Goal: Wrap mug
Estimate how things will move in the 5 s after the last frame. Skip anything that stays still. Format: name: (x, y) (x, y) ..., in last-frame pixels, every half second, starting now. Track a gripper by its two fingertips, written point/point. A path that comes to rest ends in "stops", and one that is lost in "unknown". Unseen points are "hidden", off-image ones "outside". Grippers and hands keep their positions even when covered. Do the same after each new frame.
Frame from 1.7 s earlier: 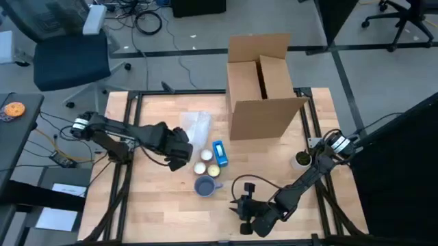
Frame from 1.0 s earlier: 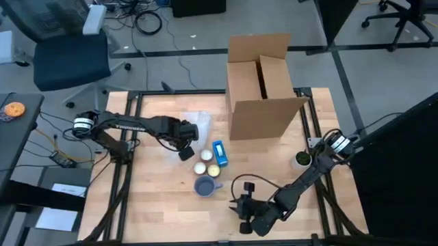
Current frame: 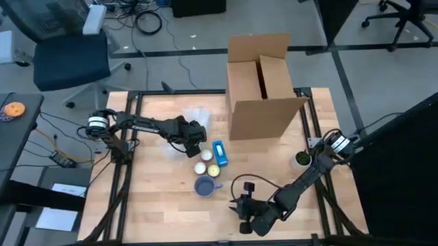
clear bubble wrap sheet: (187, 134) (193, 139) (198, 143) (215, 167) (229, 177) (232, 176) (232, 174) (238, 172) (240, 169) (246, 174) (252, 182)
left gripper: (198, 133)/(198, 130) (207, 137)/(207, 134) (216, 141)/(216, 139) (240, 185)/(240, 183) (261, 208)/(262, 206) (272, 191)/(272, 189) (264, 195)/(268, 185) (219, 189)/(220, 177) (206, 174)/(203, 164) (201, 169)/(197, 163) (197, 167)/(194, 164)
right gripper: (229, 208)/(230, 202) (232, 203)/(234, 197) (235, 198)/(237, 192) (251, 195)/(254, 187) (272, 195)/(272, 187) (274, 233)/(271, 226) (270, 207)/(273, 196) (255, 184)/(260, 173) (242, 173)/(246, 165) (245, 178)/(248, 173) (251, 189)/(253, 185)

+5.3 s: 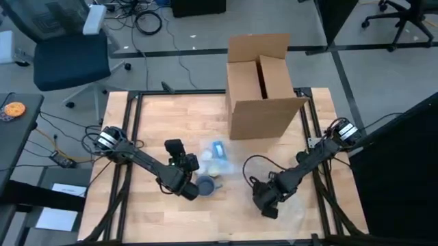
clear bubble wrap sheet: (254, 184) (255, 183) (256, 180) (257, 174) (261, 170) (264, 171) (264, 175) (264, 177) stops
left gripper: (195, 167)/(193, 164) (195, 167)/(193, 164) (196, 167)/(194, 165) (196, 167)/(194, 165) (196, 167)/(194, 165) (197, 168)/(195, 164) (195, 176)/(191, 168) (193, 187)/(189, 177) (200, 189)/(198, 178) (203, 190)/(204, 178) (205, 187)/(205, 180)
right gripper: (256, 191)/(257, 188) (257, 177)/(259, 174) (256, 167)/(258, 165) (255, 166)/(257, 163) (265, 158)/(267, 155) (262, 158)/(265, 154) (252, 171)/(256, 163) (247, 182)/(252, 172) (248, 183)/(253, 172) (249, 183)/(254, 173) (241, 180)/(245, 172)

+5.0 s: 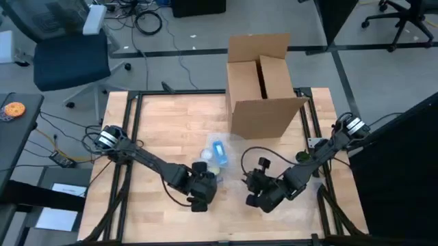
clear bubble wrap sheet: (264, 179) (262, 179) (262, 179) (262, 179) (262, 179) (261, 179) (260, 178) (257, 179) (253, 180) stops
blue mug: (207, 182) (208, 182) (212, 184) (217, 184) (221, 183) (225, 181) (235, 176) (245, 172) (242, 175) (245, 173) (249, 174)
left gripper: (205, 187)/(205, 180) (204, 187)/(205, 183) (207, 188)/(207, 184) (211, 190)/(211, 186) (212, 189)/(211, 182) (212, 187)/(210, 177) (215, 186)/(212, 174) (216, 185)/(213, 174) (210, 185)/(208, 176) (212, 184)/(210, 175) (217, 185)/(215, 175)
right gripper: (241, 180)/(245, 172) (232, 188)/(234, 181) (229, 188)/(230, 179) (229, 189)/(229, 181) (232, 187)/(232, 182) (235, 184)/(236, 180) (245, 179)/(246, 176) (254, 177)/(255, 175) (251, 181)/(252, 179) (253, 179)/(254, 177) (256, 181)/(257, 178)

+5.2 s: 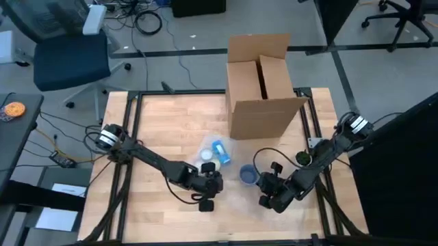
clear bubble wrap sheet: (252, 182) (251, 182) (249, 182) (248, 182) (244, 186) (240, 189) (237, 192) (233, 195) stops
blue mug: (250, 175) (250, 175) (250, 175) (249, 176) (245, 179) (241, 182) (237, 185) (233, 188) stops
left gripper: (219, 186)/(218, 176) (223, 199)/(224, 186) (231, 198)/(232, 193) (228, 191)/(228, 186) (220, 196)/(220, 191) (213, 200)/(213, 197) (208, 204)/(208, 202) (206, 209)/(206, 206) stops
right gripper: (257, 183)/(258, 180) (261, 187)/(263, 178) (272, 191)/(275, 181) (274, 194)/(277, 185) (269, 202)/(271, 195) (264, 210)/(266, 206) (267, 222)/(269, 219) (275, 237)/(277, 233) (284, 239)/(286, 235) (285, 235)/(287, 230) (280, 230)/(282, 226)

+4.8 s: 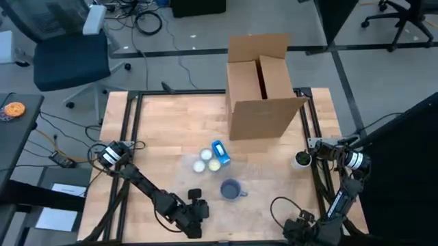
clear bubble wrap sheet: (231, 197) (231, 196) (230, 196) (230, 195) (229, 194) (229, 193) (228, 193) (226, 192) (222, 191) (221, 191) (218, 191)
left gripper: (205, 209)/(205, 206) (207, 213)/(207, 208) (225, 228)/(225, 224) (240, 225)/(240, 217) (246, 224)/(246, 210) (245, 227)/(246, 213) (244, 227)/(245, 213) (242, 222)/(242, 207) (241, 220)/(241, 208) (240, 217)/(240, 213) (238, 218)/(238, 216)
right gripper: (283, 232)/(285, 228) (276, 228)/(278, 225) (267, 221)/(269, 218) (260, 216)/(262, 212) (260, 217)/(262, 214) (260, 219)/(261, 215) (255, 217)/(256, 214) (249, 216)/(250, 213) (247, 217)/(249, 214) (252, 212)/(253, 208) (250, 200)/(253, 196)

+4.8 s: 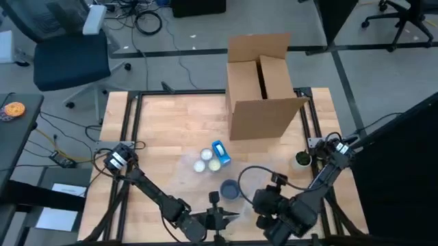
clear bubble wrap sheet: (220, 191) (214, 191) (210, 190) (208, 191) (210, 193) (211, 194) (211, 194) (211, 195) (211, 197) (211, 200) (211, 204)
blue mug: (231, 189) (230, 191) (230, 192) (227, 197) (226, 202) (227, 204) (226, 202) (226, 204) (226, 211) (226, 215) (225, 217)
left gripper: (240, 216)/(240, 213) (237, 222)/(237, 220) (236, 224)/(236, 222) (230, 236)/(230, 234) (226, 243)/(228, 238) (223, 245)/(224, 241) (222, 245)/(224, 236) (226, 245)/(229, 241) (225, 245)/(227, 242) (223, 241)/(225, 236) (221, 233)/(222, 227)
right gripper: (255, 204)/(257, 200) (244, 195)/(246, 191) (234, 200)/(236, 197) (232, 202)/(234, 198) (229, 213)/(231, 207) (227, 219)/(229, 213) (225, 220)/(227, 212) (229, 217)/(231, 210) (226, 216)/(228, 208) (223, 216)/(226, 208) (221, 215)/(224, 208)

